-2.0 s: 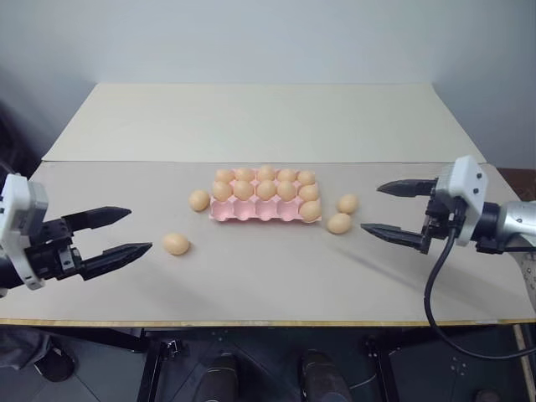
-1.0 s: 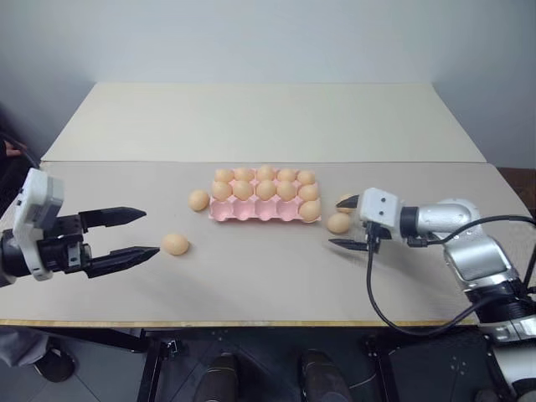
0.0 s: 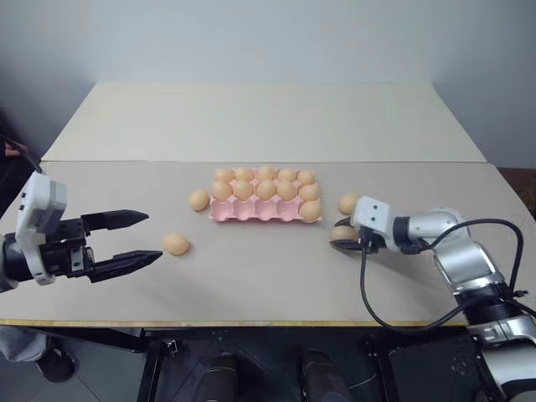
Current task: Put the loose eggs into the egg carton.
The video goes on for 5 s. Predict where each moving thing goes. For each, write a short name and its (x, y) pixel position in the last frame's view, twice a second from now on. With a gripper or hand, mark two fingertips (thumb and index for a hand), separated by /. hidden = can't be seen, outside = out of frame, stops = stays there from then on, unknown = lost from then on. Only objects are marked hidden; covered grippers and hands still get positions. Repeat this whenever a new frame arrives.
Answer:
brown egg: (343, 235) (307, 198) (285, 205) (288, 209) (286, 209) (284, 208) (284, 208) hidden hidden (284, 209) (281, 209)
brown egg: (348, 204) (344, 203) hidden (348, 203) (346, 203) (344, 201) (341, 198) (310, 197) (266, 205) (261, 209) (258, 209)
left gripper: (149, 216)/(163, 253) (146, 205)/(161, 241) (143, 204)/(159, 240) (128, 210)/(146, 243) (114, 207)/(132, 239) (123, 202)/(141, 235) (122, 205)/(141, 240) (121, 205)/(141, 240) (121, 204)/(141, 240) (116, 206)/(137, 241) (109, 216)/(131, 249)
right gripper: (334, 224)/(329, 243) (299, 183)/(291, 206) (293, 180)/(280, 210) (339, 179)/(323, 217) (369, 192)/(352, 228) (349, 187)/(334, 215) (340, 187)/(329, 207) (307, 181)/(295, 204) (261, 180)/(249, 211) (304, 162)/(287, 199) (358, 198)/(346, 237)
human hand: (18, 152)/(25, 152) (17, 154)/(25, 154) (17, 152)/(24, 153) (20, 150)/(27, 151) (19, 153)/(25, 154) (15, 154)/(22, 154) stops

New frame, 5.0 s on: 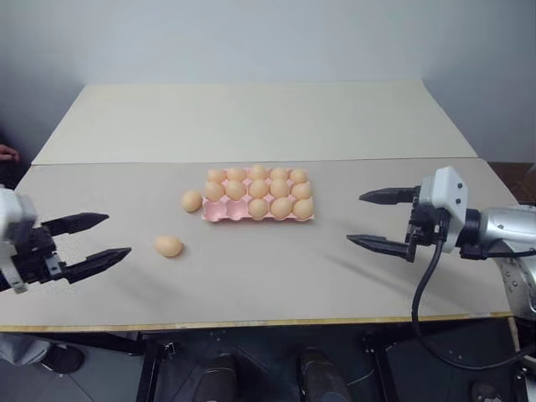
brown egg: (168, 246) (170, 246) (170, 240) (193, 222) (232, 210) (240, 208) stops
brown egg: (192, 201) (193, 200) (193, 200) hidden hidden hidden (195, 200) (194, 200) (190, 199) (180, 197) (193, 190)
left gripper: (109, 216)/(131, 249) (156, 229)/(177, 255) (166, 230)/(181, 246) (187, 209)/(203, 228) (223, 189)/(243, 214) (194, 184)/(216, 210) (142, 188)/(169, 215) (160, 187)/(187, 205) (183, 190)/(204, 202) (177, 192)/(193, 201) (190, 179)/(207, 195)
right gripper: (358, 198)/(346, 237) (347, 201)/(336, 241) (346, 201)/(335, 241) (344, 198)/(331, 237) (339, 193)/(325, 231) (341, 193)/(326, 230) (346, 194)/(332, 231) (344, 186)/(331, 224) stops

